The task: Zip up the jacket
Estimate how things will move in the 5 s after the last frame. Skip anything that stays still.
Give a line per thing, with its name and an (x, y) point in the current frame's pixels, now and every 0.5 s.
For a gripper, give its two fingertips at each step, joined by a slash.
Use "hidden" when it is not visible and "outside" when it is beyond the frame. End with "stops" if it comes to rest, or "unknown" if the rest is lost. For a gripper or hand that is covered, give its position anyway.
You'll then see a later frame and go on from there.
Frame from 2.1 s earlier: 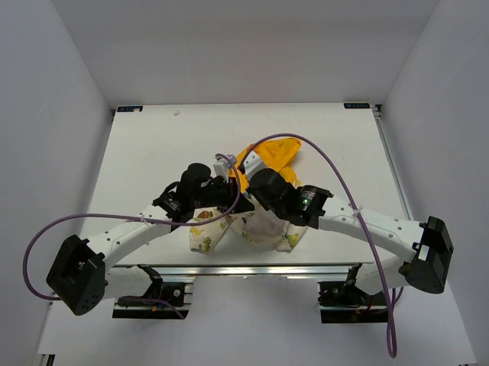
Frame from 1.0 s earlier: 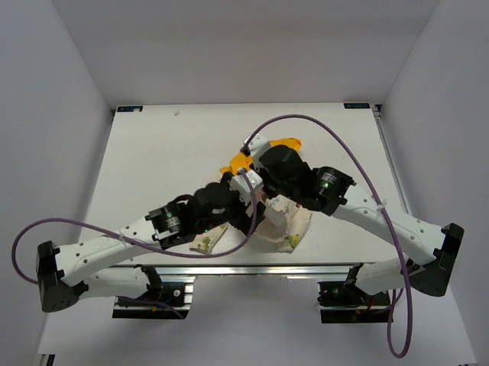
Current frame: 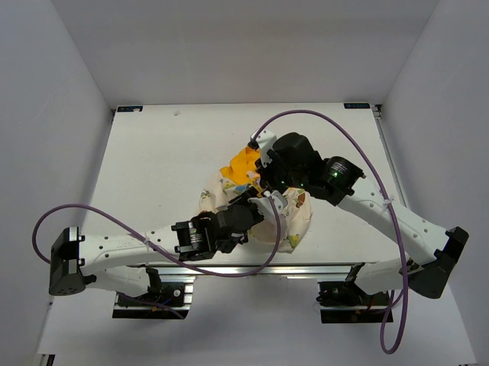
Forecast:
yellow and cream patterned jacket: (257, 201) (257, 201) (257, 201) (260, 207) (258, 209) (257, 219) (256, 223) (257, 221) (264, 206) (266, 200) (265, 199)
robot's left gripper: (253, 190)/(260, 197) (260, 195)/(261, 196) (258, 199)/(259, 200) (255, 213)/(256, 215) (253, 238)/(254, 239) (239, 270)/(250, 284) (224, 239)/(247, 245) (236, 230)/(236, 230) (251, 166)/(251, 166) (215, 171)/(237, 171) (197, 195)/(219, 190)
robot's right gripper: (260, 184)/(260, 184) (263, 180)/(263, 180) (264, 168)/(264, 168) (268, 151)/(268, 151) (272, 168)/(272, 168) (249, 210)/(252, 207) (258, 224)/(265, 218) (261, 230)/(269, 225) (249, 216)/(258, 213) (255, 185)/(268, 182) (250, 180)/(262, 177)

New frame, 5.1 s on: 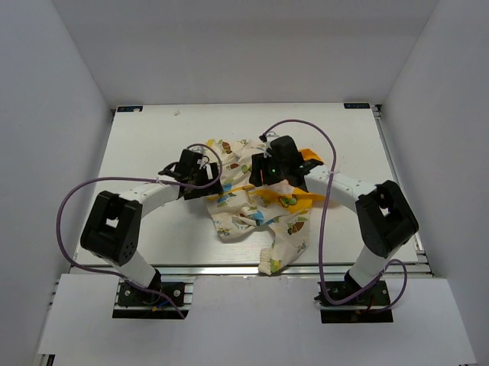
yellow and cream patterned jacket: (265, 198) (267, 197) (265, 189) (261, 182) (258, 184) (256, 188) (255, 188) (253, 188) stops
robot's left gripper: (201, 195)/(222, 191) (226, 198)/(226, 198) (245, 134)/(245, 134) (253, 126)/(253, 126) (255, 129)/(255, 129) (244, 137)/(244, 137) (240, 135)/(240, 135) (240, 135)/(240, 135) (240, 136)/(240, 136) (240, 136)/(240, 136) (235, 135)/(235, 135)
robot's right gripper: (250, 180)/(262, 177) (258, 177)/(270, 174) (270, 167)/(281, 166) (269, 159)/(278, 159) (251, 159)/(259, 158) (265, 157)/(272, 156) (256, 168)/(264, 162) (247, 167)/(257, 159) (242, 166)/(248, 159) (246, 161)/(246, 161) (255, 160)/(255, 160)

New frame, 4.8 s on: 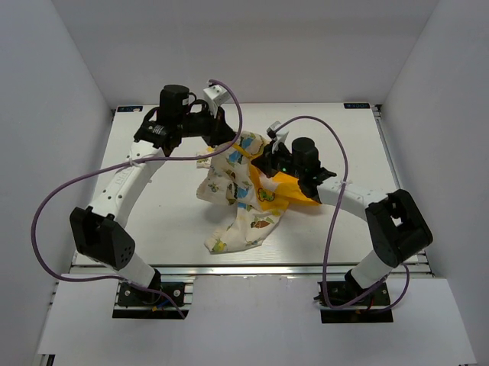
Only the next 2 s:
yellow and cream patterned jacket: (250, 188) (248, 184) (253, 183) (228, 180) (228, 180)
robot's left gripper: (237, 136)/(237, 136) (225, 129)/(225, 129) (202, 140)/(202, 140) (167, 136)/(190, 132) (131, 140)/(155, 125)
robot's right gripper: (252, 160)/(252, 160) (263, 167)/(263, 167) (308, 164)/(308, 164) (312, 157)/(332, 158) (329, 140)/(352, 144)

